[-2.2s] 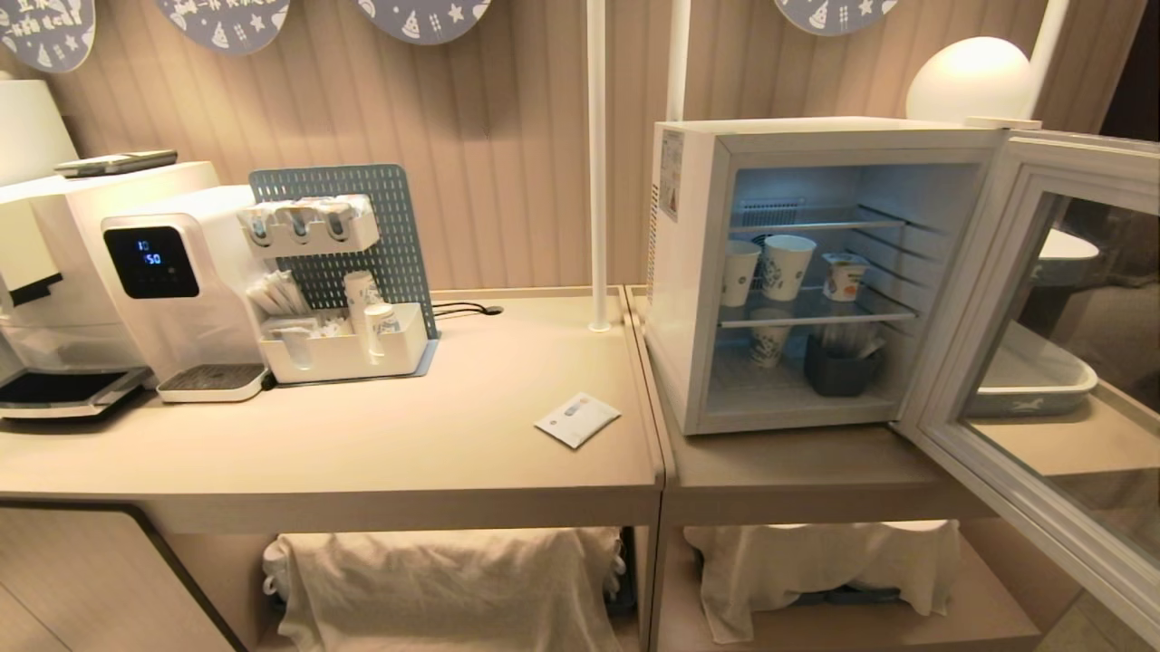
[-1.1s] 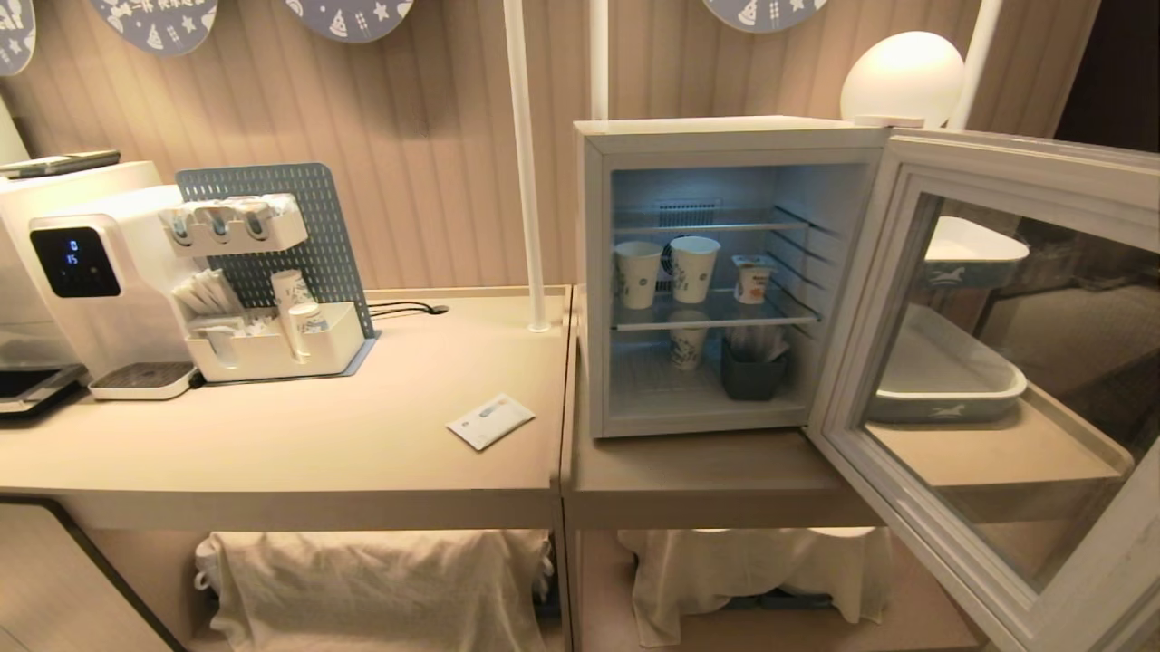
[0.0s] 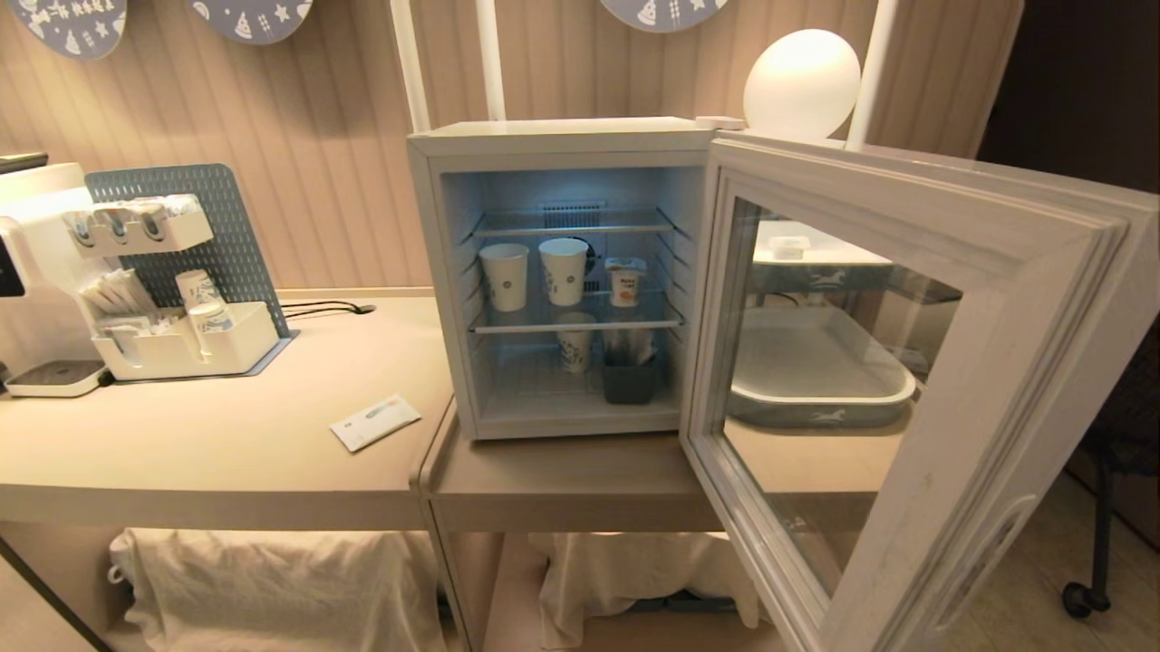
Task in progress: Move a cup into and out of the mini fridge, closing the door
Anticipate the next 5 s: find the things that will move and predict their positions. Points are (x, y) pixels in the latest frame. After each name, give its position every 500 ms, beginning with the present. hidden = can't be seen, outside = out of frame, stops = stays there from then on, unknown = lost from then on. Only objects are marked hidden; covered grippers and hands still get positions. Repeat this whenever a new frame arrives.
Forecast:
mini fridge door with glass window: (892, 380) (892, 380) (892, 380) (892, 380) (856, 385) (721, 372) (586, 336) (573, 311) stops
robot's right gripper: outside outside outside (1025, 427) (931, 402) (764, 394) (692, 311) (603, 281) (574, 314) (634, 299) (1064, 183)

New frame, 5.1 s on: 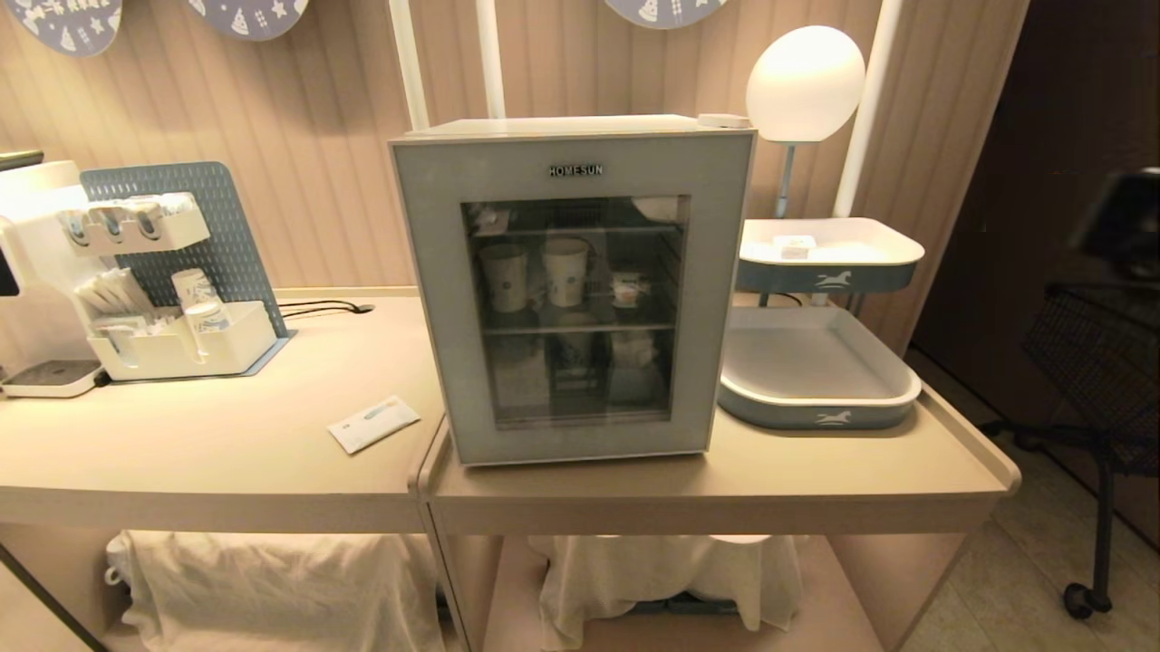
mini fridge door with glass window: (575, 304) (575, 304) (575, 304) (575, 304) (578, 304) (606, 304) (634, 304) (657, 306) (672, 333) stops
small yogurt cup with orange label: (625, 283) (625, 283) (625, 283) (625, 283) (628, 283) (650, 285) (672, 286) (690, 289) (709, 308) stops
robot's left gripper: outside outside outside outside outside outside outside outside outside outside (6, 369)
robot's right gripper: (1150, 188) outside stops

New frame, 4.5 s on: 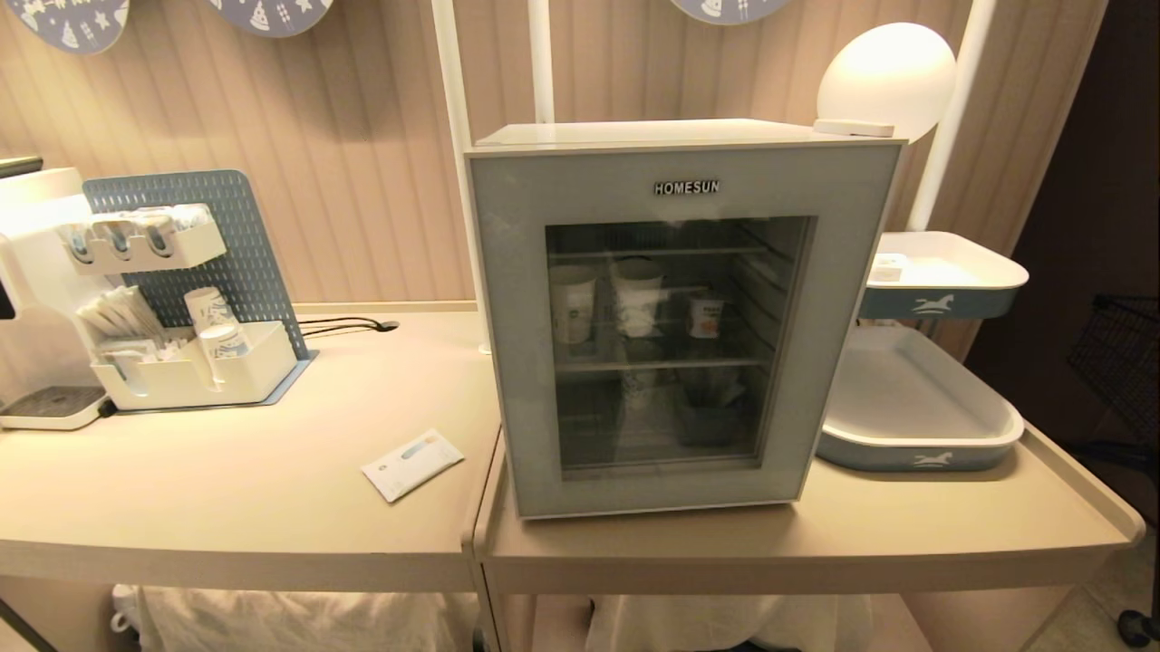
robot's left gripper: outside outside (371, 329) (431, 353) (447, 387) (465, 405) (491, 400) (498, 403) (487, 444) (451, 416) (462, 402)

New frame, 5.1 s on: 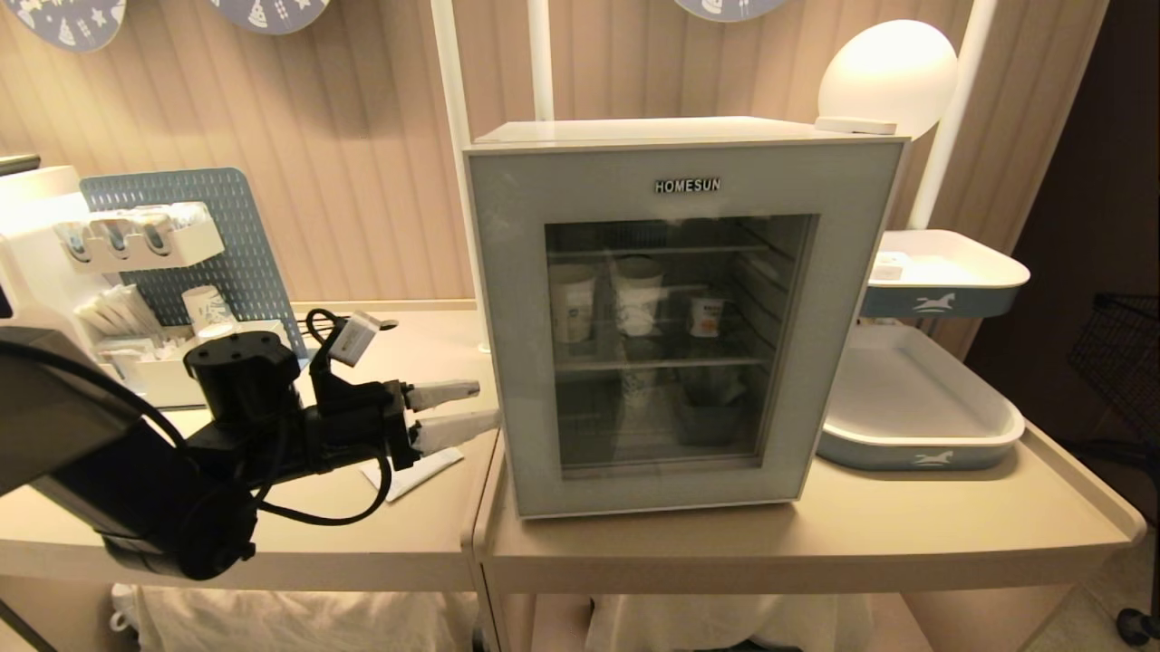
mini fridge door with glass window: (672, 333) (677, 337) (681, 341) (690, 350) (716, 379) (742, 407) (755, 417) (840, 423) (966, 423) (995, 417) (993, 417)
robot's left gripper: (468, 404) (496, 415) (510, 429) (523, 463) (498, 528) (455, 475) (524, 495) (662, 566) outside (625, 521) (368, 388)

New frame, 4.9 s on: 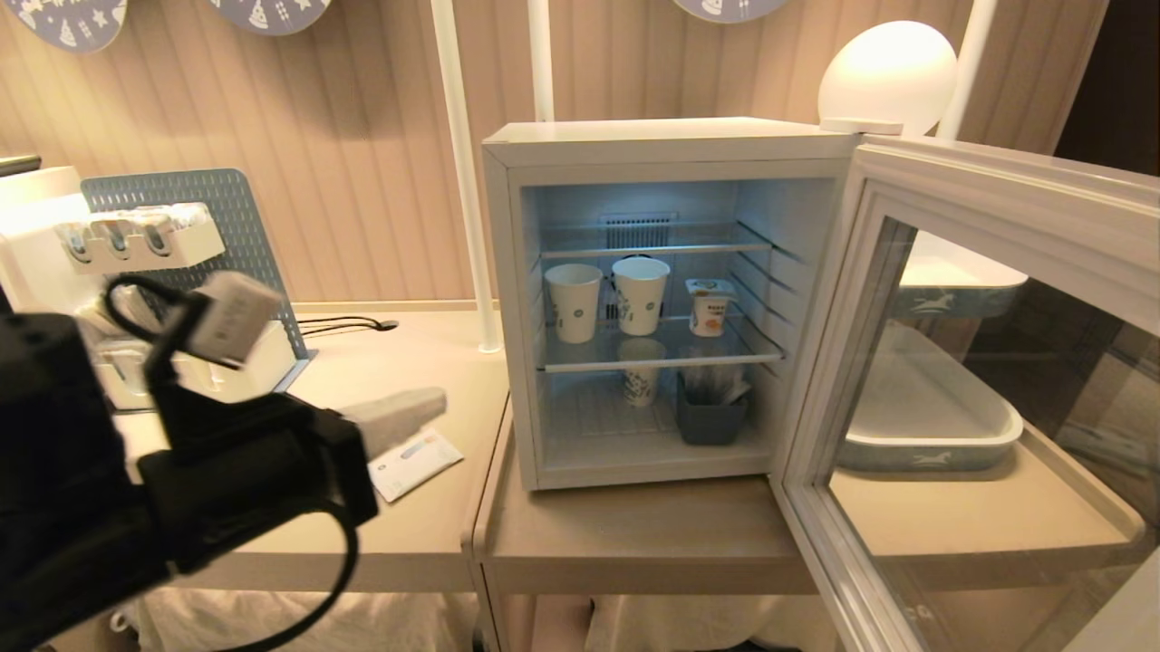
mini fridge door with glass window: (993, 417) (993, 417) (993, 417) (993, 417) (993, 417) (943, 384) (912, 351) (957, 353) (1008, 355) (1034, 370) (1061, 385)
small yogurt cup with orange label: (709, 308) (709, 308) (709, 308) (709, 308) (709, 308) (694, 284) (683, 266) (723, 266) (778, 264) (813, 276) (848, 288)
robot's left gripper: (417, 405) outside outside outside outside stops

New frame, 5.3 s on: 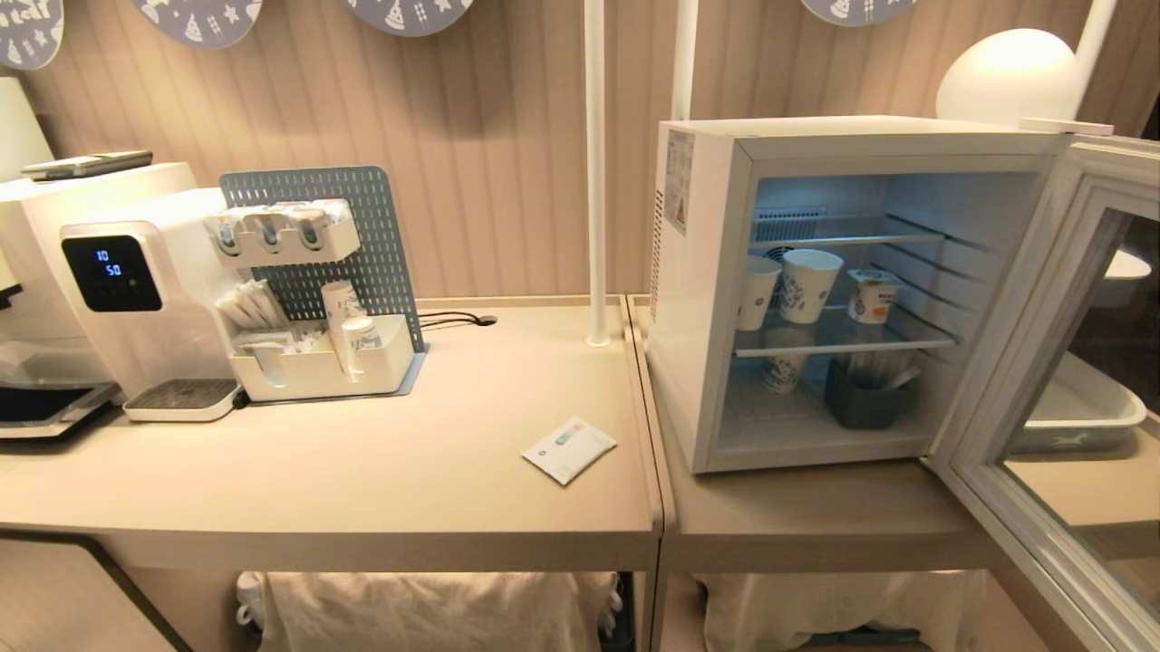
mini fridge door with glass window: (1078, 395) (1092, 435) (1106, 475) stops
small yogurt cup with orange label: (872, 295) (904, 317) (935, 339) (935, 339) (935, 339) (935, 339) (935, 339) (936, 338) (941, 336) (955, 342) (970, 351)
robot's right gripper: outside outside outside outside (1047, 381) (985, 344) (966, 345) (944, 324) (926, 330) (940, 335) (962, 359)

